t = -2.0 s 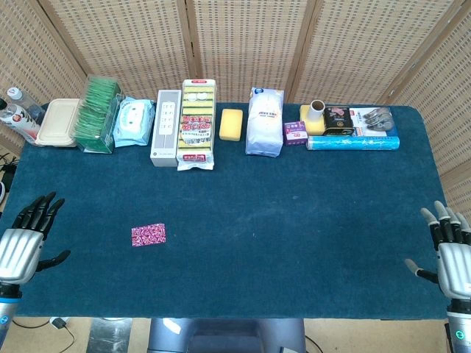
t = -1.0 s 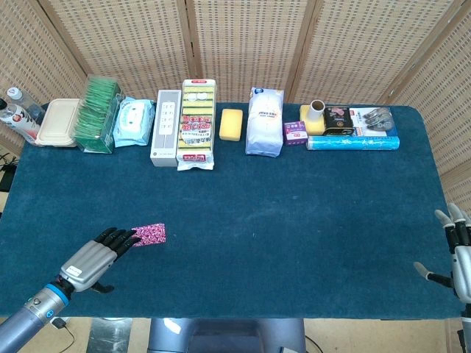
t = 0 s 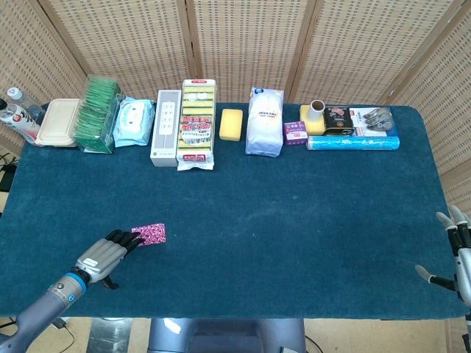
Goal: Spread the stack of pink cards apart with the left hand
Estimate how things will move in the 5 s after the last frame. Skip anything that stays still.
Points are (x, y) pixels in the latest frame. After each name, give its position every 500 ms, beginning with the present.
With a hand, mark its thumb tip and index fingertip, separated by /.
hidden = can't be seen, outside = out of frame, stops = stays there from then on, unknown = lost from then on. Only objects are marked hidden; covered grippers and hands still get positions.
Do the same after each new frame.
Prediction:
pink patterned card: (146, 235) (146, 235) (146, 235) (144, 229) (142, 229) (142, 229) (142, 229) (141, 229) (134, 226) stops
left robot hand: (117, 286)/(144, 240) (124, 288)/(150, 242) (126, 287)/(151, 241) (124, 282)/(146, 237) (119, 277)/(140, 231) (124, 278)/(145, 232) (130, 279)/(151, 233) (126, 277)/(146, 231) (120, 273)/(139, 228) (117, 271)/(136, 225) (121, 273)/(140, 227)

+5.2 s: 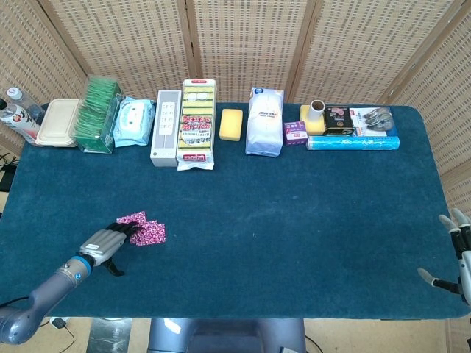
pink patterned card: (132, 224) (121, 218) (113, 217) stops
pink patterned card: (144, 232) (144, 232) (144, 232) (144, 232) (144, 230) (146, 226) (147, 222) (149, 220) (152, 218) (155, 216) (157, 215)
left robot hand: (124, 274)/(142, 228) (115, 268)/(132, 223) (109, 263)/(123, 216) (127, 282)/(149, 235) (132, 279)/(154, 233) (136, 273)/(155, 227) (138, 268)/(157, 223) (142, 265)/(160, 220) (146, 263)/(166, 218) (151, 260)/(171, 216) (152, 263)/(173, 219)

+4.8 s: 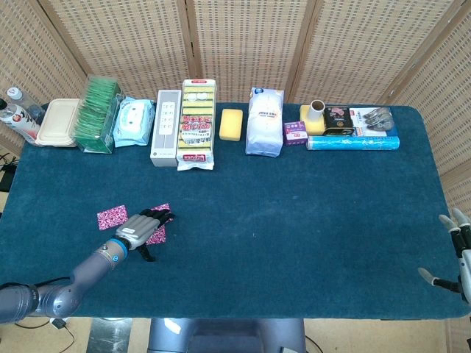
pink patterned card: (157, 215) (157, 215) (157, 213) (157, 212) (157, 212) (154, 204) stops
left robot hand: (155, 260)/(174, 215) (149, 269)/(170, 224) (149, 263)/(168, 219) (149, 257)/(167, 212) (146, 267)/(166, 222) (146, 254)/(163, 210) (143, 248)/(157, 202) (145, 251)/(154, 215) (146, 248)/(152, 218) stops

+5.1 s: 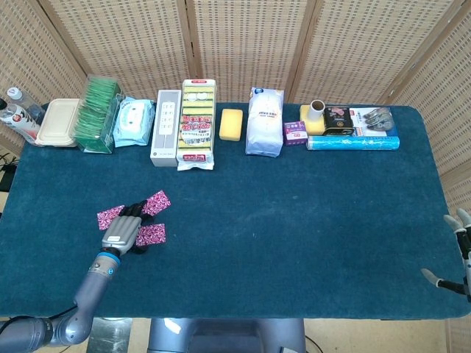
pink patterned card: (150, 234) (150, 234) (150, 235) (145, 226) (141, 214) (144, 208) (151, 202) (153, 202) stops
left robot hand: (146, 248)/(153, 221) (147, 248)/(152, 222) (147, 248)/(152, 223) (142, 239)/(147, 214) (139, 227)/(142, 202) (142, 221)/(143, 198) (149, 215)/(148, 193) (153, 215)/(152, 193) (154, 215)/(151, 193) (149, 218)/(145, 196) (126, 220)/(120, 194)

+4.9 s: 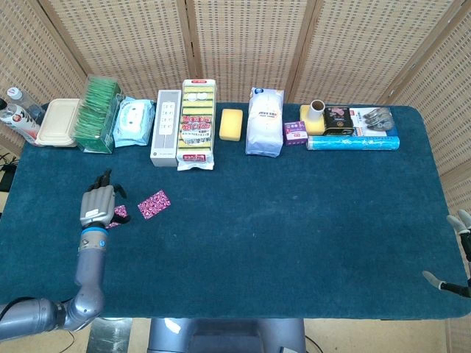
pink patterned card: (113, 217) (113, 217) (113, 217) (113, 217) (113, 217) (113, 217) (115, 217) (119, 215) (131, 210) (144, 207) (149, 203)
left robot hand: (130, 218)/(125, 196) (110, 229)/(99, 184) (114, 229)/(107, 196) (113, 230)/(108, 201) (114, 230)/(109, 203) (114, 229)/(110, 206) (116, 229)/(112, 207) (119, 227)/(116, 206) (132, 222)/(129, 202) (144, 219)/(140, 199) (148, 215)/(143, 196)

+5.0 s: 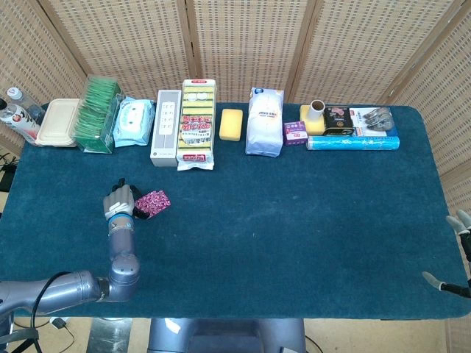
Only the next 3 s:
left robot hand: (148, 215)/(143, 196) (152, 214)/(146, 195) (153, 214)/(147, 195) (154, 216)/(147, 197) (153, 216)/(145, 196) (152, 211)/(140, 168) (127, 209)/(120, 157)

